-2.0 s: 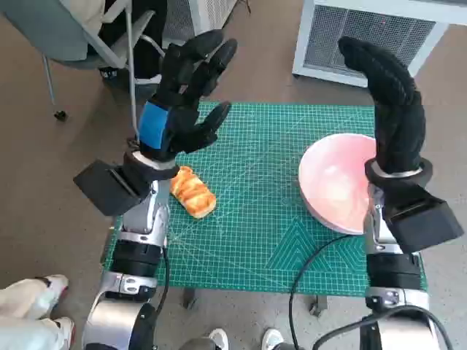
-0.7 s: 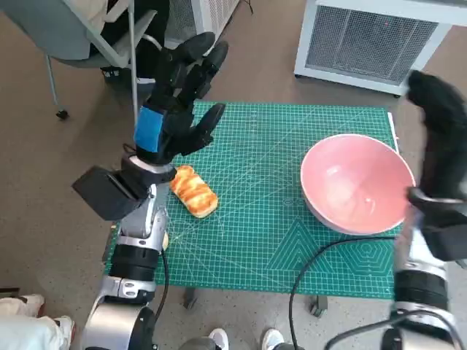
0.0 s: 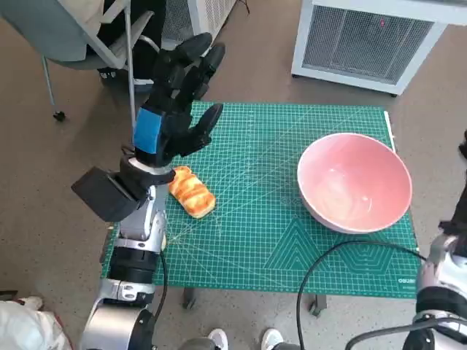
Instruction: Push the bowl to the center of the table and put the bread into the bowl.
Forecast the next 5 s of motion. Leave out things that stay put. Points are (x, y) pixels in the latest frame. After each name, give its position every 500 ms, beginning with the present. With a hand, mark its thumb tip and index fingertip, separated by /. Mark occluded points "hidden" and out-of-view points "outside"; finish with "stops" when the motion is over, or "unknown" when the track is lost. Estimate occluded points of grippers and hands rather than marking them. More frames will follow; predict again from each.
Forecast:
pink bowl: (355, 184) (355, 184) (355, 184) (342, 181) (320, 177) (299, 173) (286, 173) stops
left robot hand: (220, 105)/(223, 44) (219, 104)/(221, 42) (215, 105)/(216, 44) (208, 106)/(209, 45) (200, 107)/(199, 46) (192, 107)/(190, 47) (185, 109)/(181, 48) (173, 114)/(171, 56) (168, 131)/(174, 78) (172, 155)/(189, 104) (174, 174)/(203, 128)
right robot hand: (466, 164)/(466, 134) (466, 160)/(464, 147) (453, 157)/(429, 147) (436, 148)/(403, 139) (415, 135)/(383, 128) (394, 123)/(362, 117) (378, 116)/(347, 113) (388, 97)/(355, 89) (410, 71)/(356, 46) (415, 78)/(336, 34) (416, 96)/(327, 45)

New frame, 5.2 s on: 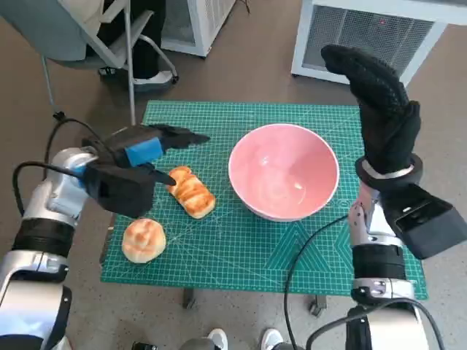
long striped bread: (193, 192) (193, 192) (193, 192) (193, 193) (194, 194) (196, 189) (202, 150) (223, 132) (253, 144) (283, 155) (282, 160)
left robot hand: (175, 182)/(209, 138) (177, 190)/(212, 150) (176, 199)/(212, 164) (179, 203)/(214, 172) (182, 204)/(213, 178) (185, 199)/(211, 176) (192, 163)/(218, 134) (212, 147)/(241, 116) (240, 159)/(272, 128) (269, 170)/(303, 140) (237, 167)/(273, 130)
right robot hand: (416, 103)/(324, 50) (412, 101)/(325, 49) (413, 104)/(328, 51) (415, 108)/(331, 54) (416, 110)/(331, 55) (418, 110)/(332, 55) (424, 110)/(338, 53) (429, 113)/(343, 55) (433, 119)/(346, 59) (436, 125)/(350, 63) (436, 125)/(350, 64)

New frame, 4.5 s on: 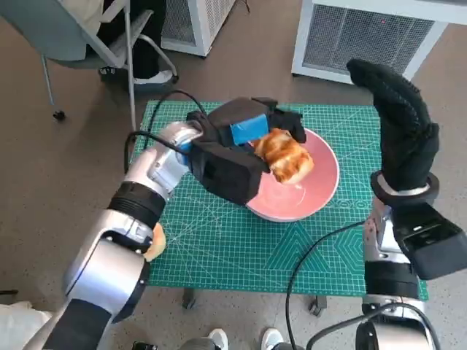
long striped bread: (283, 155) (282, 160) (281, 165) (280, 169) (278, 170) stops
round bread bun: (145, 240) (145, 240) (145, 240) (145, 240) (145, 240) (145, 240) (145, 240) (145, 240) (147, 238) (147, 229) (150, 203)
left robot hand: (269, 170)/(303, 140) (237, 167)/(273, 130) (206, 164)/(244, 121) (176, 168)/(215, 120) (152, 203)/(188, 155) (127, 238)/(161, 190) (132, 249)/(166, 203) (140, 256)/(173, 211) (149, 254)/(176, 220) (152, 244)/(173, 219) (156, 218)/(174, 194)
right robot hand: (436, 125)/(350, 63) (436, 125)/(350, 64) (436, 125)/(350, 64) (436, 124)/(349, 64) (431, 122)/(346, 64) (427, 119)/(342, 63) (429, 118)/(343, 63) (430, 116)/(343, 63) (430, 114)/(343, 62) (431, 117)/(343, 62) (432, 119)/(345, 63)

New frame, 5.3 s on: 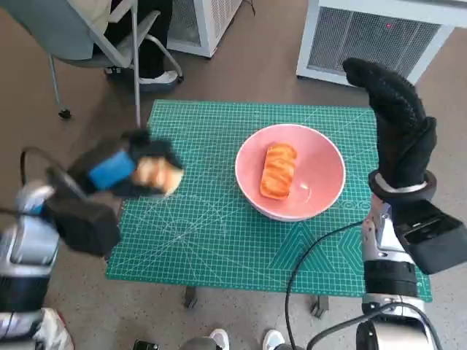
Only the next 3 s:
round bread bun: (157, 174) (225, 122) (274, 129) (301, 147) (302, 174) (302, 184) (302, 183)
left robot hand: (163, 192)/(180, 166) (229, 141)/(252, 116) (276, 148)/(299, 127) (302, 166)/(326, 146) (303, 171)/(339, 135) (300, 142)/(328, 85) (280, 103)/(293, 40)
right robot hand: (433, 119)/(346, 63) (427, 116)/(341, 60) (429, 115)/(344, 58) (439, 115)/(352, 53) (444, 117)/(357, 54) (449, 115)/(363, 51) (456, 105)/(370, 42)

